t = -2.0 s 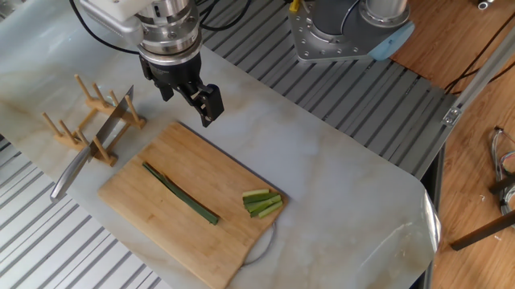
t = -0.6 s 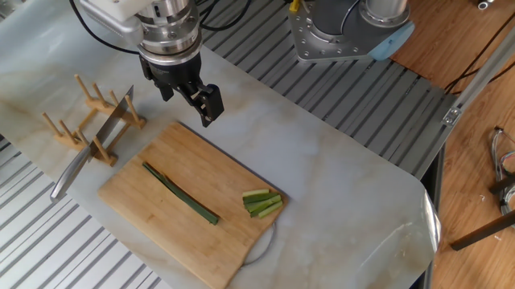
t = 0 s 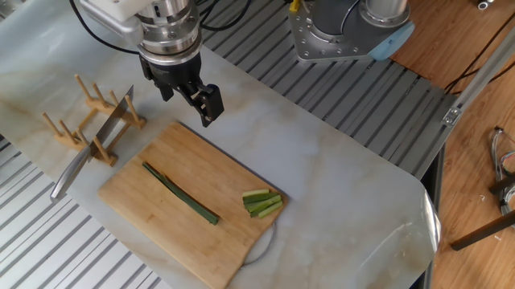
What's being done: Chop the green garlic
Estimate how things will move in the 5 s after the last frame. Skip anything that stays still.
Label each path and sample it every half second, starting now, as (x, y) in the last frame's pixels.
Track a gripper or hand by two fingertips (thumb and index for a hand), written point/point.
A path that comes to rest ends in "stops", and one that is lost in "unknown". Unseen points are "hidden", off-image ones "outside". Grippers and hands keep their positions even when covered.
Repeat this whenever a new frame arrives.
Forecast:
gripper: (208, 120)/(172, 97) (208, 120)/(172, 97) (181, 115)/(181, 115) (161, 118)/(161, 118) (166, 113)/(165, 112) (162, 117)/(161, 117) (153, 119)/(152, 119) (146, 116)/(146, 116) (143, 116)/(142, 116) (144, 120)/(143, 120) (147, 121)/(147, 121)

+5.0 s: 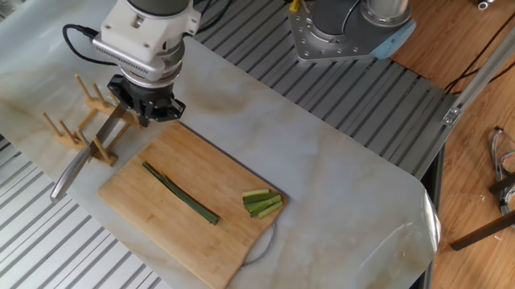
gripper: (147, 121)/(147, 121) (150, 124)/(150, 123) (161, 119)/(161, 119) (154, 123)/(148, 119) (137, 116)/(121, 108) (120, 114)/(103, 106) (116, 115)/(99, 107) (113, 118)/(96, 111) (112, 122)/(96, 115) (115, 125)/(100, 119) (115, 126)/(101, 120)

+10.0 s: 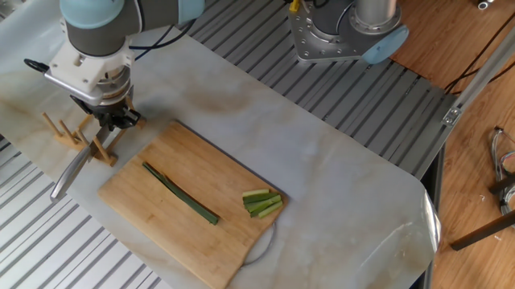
steel cleaver knife: (92, 145) (92, 145) (92, 145) (92, 145) (92, 145) (92, 145) (92, 145) (92, 145) (89, 140) (87, 132) (89, 121)
clear plastic bag: hidden hidden (441, 205) (388, 135) (372, 145) (366, 159) (363, 166) (369, 172) (363, 176) stops
hand on the left: outside outside (428, 218)/(401, 173) (388, 150)/(359, 120) (365, 156)/(340, 153) (365, 166)/(337, 153) (351, 171)/(326, 157) (350, 159)/(328, 159) (375, 177)/(359, 163) (363, 176)/(340, 163) (371, 184)/(347, 175)
hand on the right: outside outside (471, 233)/(481, 185) (419, 171)/(413, 120) (402, 153)/(385, 131) (397, 173)/(374, 146) (395, 182)/(370, 145) (411, 158)/(380, 137) (398, 169)/(387, 162) (383, 177)/(368, 167) (421, 169)/(407, 151)
gripper: (116, 129)/(105, 124) (116, 129)/(106, 124) (116, 129)/(106, 125) (116, 130)/(107, 125) (116, 130)/(107, 126) (115, 129)/(108, 126) (113, 128)/(110, 127) (111, 127)/(111, 127) (109, 124)/(108, 124) (106, 116)/(106, 116) (110, 100)/(110, 100)

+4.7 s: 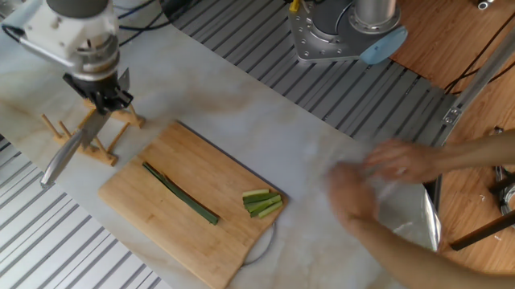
steel cleaver knife: (86, 128) (92, 116) (113, 133) (134, 150) (146, 164) (146, 171) (144, 177) (140, 180) (142, 186) (152, 203) (156, 210)
hand on the left: (368, 178)/(344, 164) (373, 189)/(350, 182) outside outside outside outside outside outside outside outside outside
hand on the right: (381, 175)/(365, 165) (447, 165)/(435, 142) outside outside outside outside outside outside outside outside outside
gripper: (106, 111)/(106, 111) (114, 97)/(113, 97) (136, 105)/(135, 104) (161, 132)/(161, 131) (174, 147)/(173, 146) (173, 155)/(172, 155) (169, 164)/(169, 164) (161, 165)/(161, 165) (167, 169)/(167, 169) (178, 186)/(177, 185) (183, 192)/(182, 192)

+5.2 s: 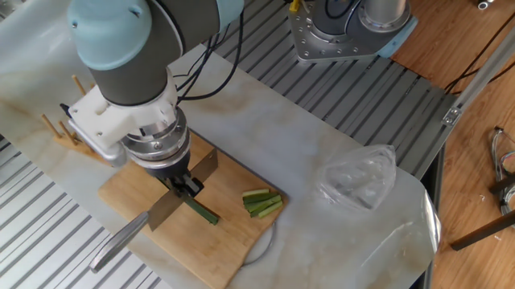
steel cleaver knife: (156, 210) (161, 209) (166, 208) (167, 208) (167, 210) (164, 214) stops
gripper: (182, 192)/(181, 191) (187, 192)/(186, 191) (192, 190)/(192, 189) (192, 190)/(192, 190) (191, 193)/(191, 192) (189, 195)/(189, 195) stops

